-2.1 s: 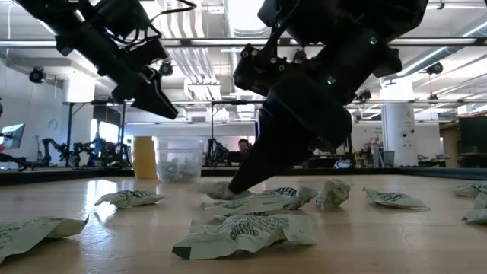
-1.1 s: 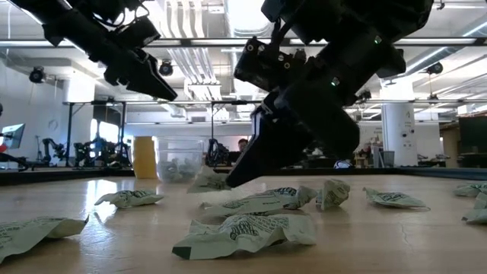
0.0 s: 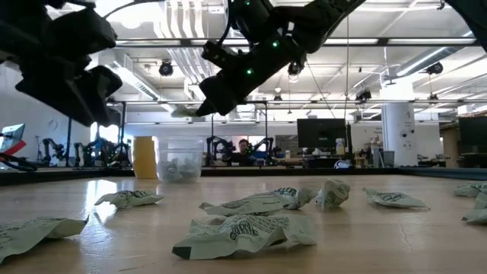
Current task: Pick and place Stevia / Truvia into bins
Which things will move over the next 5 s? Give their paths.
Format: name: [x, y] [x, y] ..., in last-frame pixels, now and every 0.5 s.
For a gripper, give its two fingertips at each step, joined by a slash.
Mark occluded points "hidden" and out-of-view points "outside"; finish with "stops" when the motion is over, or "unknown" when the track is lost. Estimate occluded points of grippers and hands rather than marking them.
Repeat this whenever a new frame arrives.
green stevia packet: [185, 112] [180, 117] [179, 145] [180, 163] stops
green stevia packet: hidden hidden hidden hidden hidden hidden [87, 120] [155, 81] [180, 100] [180, 125] [180, 143]
robot's left gripper: [108, 125]/[94, 124] [86, 152]/[68, 152] [63, 146]/[39, 145] outside outside outside [96, 107]/[96, 107] [151, 81]/[151, 81] [178, 99]/[178, 99] [182, 135]/[182, 135] [183, 138]/[183, 139]
robot's right gripper: [198, 114]/[198, 114] [196, 114]/[196, 114] [191, 112]/[194, 111] [198, 118]/[198, 117] [208, 122]/[205, 122] [257, 101]/[252, 104] [364, 135]/[354, 139] [379, 180]/[367, 180] [380, 178]/[365, 181] [390, 186]/[368, 189] [384, 186]/[363, 189]

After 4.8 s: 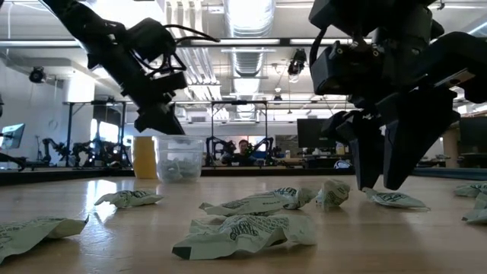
green stevia packet: [180, 140] [180, 149] [181, 155] stops
green stevia packet: [394, 199] [386, 197] [373, 193] [339, 175] [264, 116] [210, 87] [189, 106] [178, 124] [181, 135] [183, 145] [185, 151]
robot's left gripper: [182, 138]/[182, 138] [181, 136]/[180, 141] [178, 124]/[177, 128] [157, 100]/[153, 99] [123, 111]/[108, 109] [104, 127]/[79, 125] [87, 126]/[56, 122] [83, 126]/[49, 122] [90, 123]/[59, 119] [107, 150]/[69, 155] [135, 168]/[106, 171]
robot's right gripper: [391, 188]/[368, 191] [385, 198]/[364, 200] [370, 201]/[364, 201] [336, 170]/[336, 170] [251, 90]/[251, 90] [211, 82]/[211, 82] [188, 103]/[188, 103] [181, 116]/[181, 116] [185, 120]/[188, 117] [225, 88]/[224, 87] [276, 86]/[272, 87]

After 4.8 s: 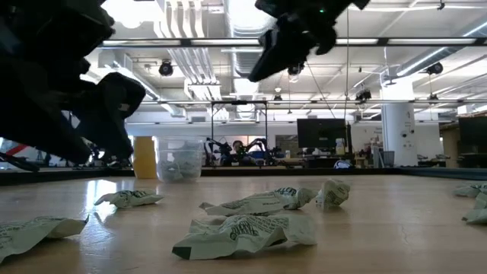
green stevia packet: [129, 199] [129, 199] [135, 196] [141, 194] [138, 165] [162, 101] [168, 111] [175, 121] [180, 132] [180, 150] [180, 158]
robot's left gripper: [128, 156]/[92, 160] [136, 178]/[114, 181] [135, 205]/[114, 213] [126, 210]/[115, 213] [126, 174]/[126, 174] [155, 106]/[155, 106] [168, 115]/[168, 115] [172, 127]/[172, 127] [172, 126]/[172, 129] [175, 115]/[176, 122] [174, 103]/[175, 108]
robot's right gripper: [254, 81]/[251, 81] [300, 85]/[295, 86] [318, 62]/[313, 64] [319, 61]/[315, 63] [321, 65]/[316, 66] [320, 65]/[316, 67] [321, 65]/[316, 67] [320, 65]/[316, 67] [323, 68]/[318, 70] [412, 115]/[404, 119] [465, 149]/[456, 152]

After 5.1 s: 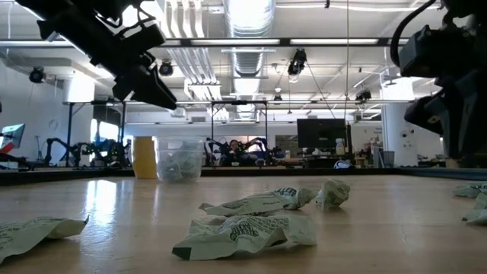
green stevia packet: [471, 190] [471, 190] [471, 190] [465, 191] [460, 192] [448, 184] [392, 142] [310, 94] [250, 73] [197, 98] [176, 125]
robot's left gripper: [174, 101]/[174, 106] [174, 100]/[174, 106] [174, 94]/[172, 99] [170, 74]/[168, 77] [162, 61]/[159, 62] [160, 56]/[156, 57] [151, 55]/[144, 54] [106, 75]/[89, 72] [73, 107]/[48, 105] [54, 128]/[24, 127] [42, 126]/[6, 125]
robot's right gripper: [467, 155]/[459, 158] [468, 171]/[459, 173] [472, 179]/[463, 182] [468, 182]/[455, 184] [469, 209]/[452, 207] [457, 208]/[454, 207] [367, 143]/[367, 143] [282, 83]/[282, 83] [244, 68]/[244, 68] [188, 97]/[188, 97] [173, 121]/[173, 121]

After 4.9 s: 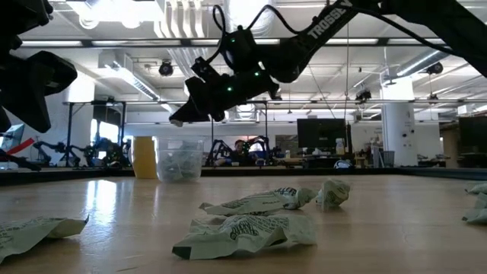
green stevia packet: [177, 121] [173, 143] [172, 152] stops
green stevia packet: hidden hidden hidden hidden hidden hidden hidden hidden hidden [90, 128] [149, 93]
robot's left gripper: [43, 127]/[7, 126] [39, 127]/[2, 125] outside outside outside outside outside outside outside [127, 116]/[127, 116] [162, 90]/[162, 90]
robot's right gripper: [171, 120]/[171, 120] [175, 122]/[179, 123] [195, 95]/[194, 97] [241, 69]/[233, 74] [285, 74]/[274, 80] [308, 46]/[296, 53] [314, 38]/[301, 46] stops

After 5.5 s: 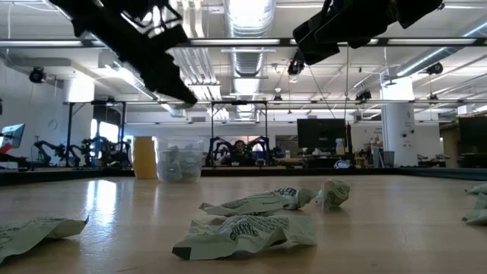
green stevia packet: [184, 104] [188, 125] [181, 148] stops
green stevia packet: [480, 189] [480, 189] [480, 189] [480, 189] [480, 189] [480, 189] [477, 188] [475, 187] [464, 180] [416, 147] [362, 109]
robot's left gripper: [194, 100]/[194, 100] [197, 123]/[197, 123] [194, 125]/[195, 128] [168, 112]/[164, 112] [164, 107]/[158, 106] [163, 108]/[157, 108] [163, 109]/[157, 108] [163, 110]/[157, 109] [164, 110]/[158, 109] [164, 109]/[158, 109] [141, 99]/[134, 96]
robot's right gripper: [315, 40]/[302, 48] [315, 40]/[302, 48] [317, 42]/[303, 50] [372, 106]/[361, 112] [439, 144]/[431, 146] outside/[483, 179] outside/[479, 182] outside/[473, 186] outside/[478, 197] [467, 182]/[466, 182] [354, 115]/[353, 115]

